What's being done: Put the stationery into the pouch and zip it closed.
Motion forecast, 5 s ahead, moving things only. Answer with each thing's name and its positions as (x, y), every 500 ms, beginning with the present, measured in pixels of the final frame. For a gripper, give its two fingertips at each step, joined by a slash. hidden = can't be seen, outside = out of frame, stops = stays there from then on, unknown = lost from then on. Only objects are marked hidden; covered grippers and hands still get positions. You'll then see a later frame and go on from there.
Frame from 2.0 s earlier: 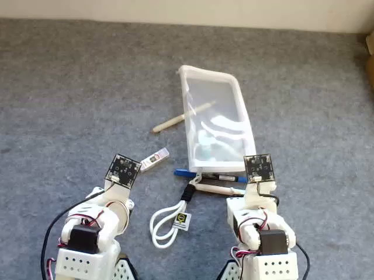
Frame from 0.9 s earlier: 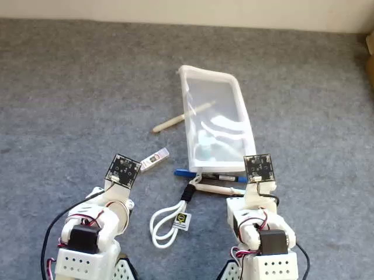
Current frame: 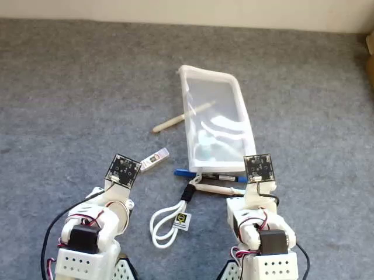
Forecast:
left gripper: (118, 197)/(122, 198) (118, 197)/(122, 198) (118, 197)/(122, 198) (118, 197)/(122, 198) (118, 197)/(122, 198) (118, 195)/(122, 196) (119, 184)/(123, 186) (115, 180)/(119, 182) (116, 175)/(120, 177) stops
right gripper: (244, 197)/(248, 197) (244, 197)/(248, 197) (244, 197)/(248, 197) (244, 197)/(248, 197) (244, 197)/(248, 197) (240, 193)/(245, 193) (222, 174)/(227, 172) (203, 178)/(210, 177) (186, 188)/(200, 188) (185, 192)/(206, 194) (187, 190)/(198, 192)

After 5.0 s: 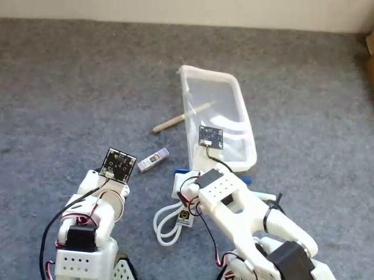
translucent white zip pouch: (217, 121) (219, 121) (217, 122) (212, 122) (211, 123) (213, 129) (210, 130) (207, 130) (210, 131) (206, 127) (209, 129)
left gripper: (116, 175)/(120, 177) (116, 175)/(120, 177) (112, 169)/(125, 171) (105, 158)/(133, 163) (125, 153)/(158, 162) (147, 160)/(175, 174) (152, 161)/(177, 177) (157, 162)/(179, 179) (161, 159)/(181, 176) (164, 162)/(176, 168) (159, 158)/(181, 170)
right gripper: (187, 190)/(198, 192) (188, 188)/(197, 189) (185, 184)/(194, 182) (181, 178)/(188, 173) (179, 177)/(187, 171) (186, 188)/(193, 183) (182, 189)/(189, 184) (178, 190)/(185, 184) (179, 194)/(187, 188) (180, 197)/(188, 190) (177, 201)/(185, 194)

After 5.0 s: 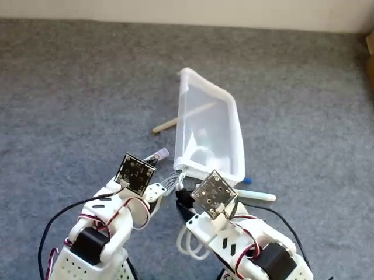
translucent white zip pouch: (209, 129) (209, 127) (209, 125) (206, 125) (207, 129) (204, 133) (198, 138) (202, 136) (209, 132) (211, 130) (210, 129)
left gripper: (159, 158)/(181, 170) (158, 158)/(181, 170) (158, 153)/(181, 166) (167, 156)/(178, 164) (166, 153)/(170, 161) (162, 155)/(166, 162) (158, 161)/(162, 167) (163, 164)/(172, 172) (171, 167)/(186, 178) (176, 166)/(194, 179) (179, 164)/(197, 177)
right gripper: (177, 201)/(185, 194) (176, 202)/(184, 195) (175, 203)/(183, 197) (175, 203)/(183, 197) (184, 195)/(192, 189) (196, 186)/(204, 181) (204, 182)/(213, 177) (208, 181)/(217, 177) (212, 182)/(220, 178) stops

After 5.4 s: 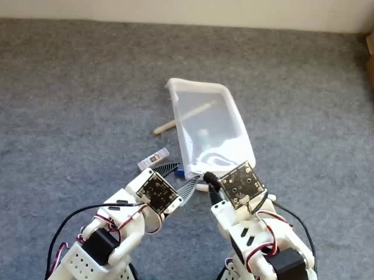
translucent white zip pouch: (210, 128) (210, 128) (210, 128) (212, 125) (212, 124) (207, 125) (203, 126) (198, 127) (196, 126) (199, 128) (200, 131)
left gripper: (181, 163)/(199, 176) (182, 162)/(197, 175) (184, 163)/(194, 172) (188, 161)/(193, 165) (184, 159)/(188, 163) (173, 153)/(177, 156) (161, 147)/(166, 150) (150, 141)/(154, 143) (152, 142)/(157, 145) (149, 142)/(174, 152) (152, 143)/(167, 149)
right gripper: (210, 184)/(218, 180) (210, 184)/(218, 180) (210, 184)/(218, 180) (210, 184)/(218, 180) (213, 183)/(221, 179) (226, 177)/(234, 174) (240, 171)/(248, 169) (252, 166)/(259, 164) (252, 166)/(259, 164) (238, 174)/(247, 170) (234, 176)/(243, 171)

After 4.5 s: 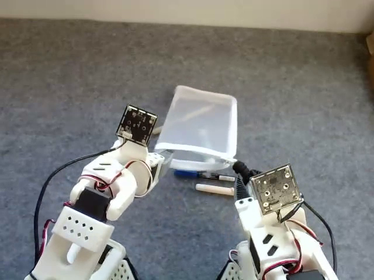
translucent white zip pouch: (199, 128) (200, 131) (201, 134) (176, 133) (142, 136) (114, 140) (112, 144) (110, 148) (109, 151) stops
green and white glue stick: (207, 150) (207, 150) (207, 150) (207, 150) (207, 150) (207, 150) (207, 150) (207, 150) (206, 151) (201, 150) (203, 143)
left gripper: (149, 142)/(174, 152) (152, 143)/(167, 149) (155, 143)/(161, 147) (131, 132)/(137, 135) (97, 134)/(104, 136) (70, 135)/(77, 137) (68, 138)/(74, 140) (66, 142)/(72, 143) (64, 144)/(70, 146) stops
right gripper: (238, 174)/(247, 170) (234, 176)/(243, 171) (230, 178)/(239, 173) (235, 175)/(269, 164) (219, 174)/(245, 166) (205, 172)/(226, 166) (201, 165)/(223, 159) (197, 158)/(220, 152) (194, 153)/(215, 146) (195, 151)/(208, 147) (196, 143)/(210, 139)

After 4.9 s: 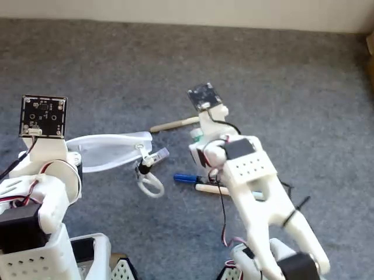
translucent white zip pouch: (109, 151) (109, 151) (106, 146) (103, 141) stops
green and white glue stick: (202, 147) (207, 126) (186, 127) (164, 128) (140, 124) (106, 118) (97, 119) (94, 132) (92, 141) (90, 143) (89, 143)
left gripper: (64, 144)/(70, 146) (64, 144)/(70, 146) (62, 138)/(67, 140) (59, 132)/(65, 133) (57, 127)/(63, 128) stops
right gripper: (196, 146)/(209, 142) (199, 128)/(214, 127) (177, 132)/(194, 127) (155, 135)/(174, 127) (131, 134)/(150, 122) (98, 127)/(115, 116) (89, 127)/(105, 115) (88, 129)/(104, 112) (89, 132)/(106, 112) (103, 137)/(120, 118) (145, 141)/(165, 127)

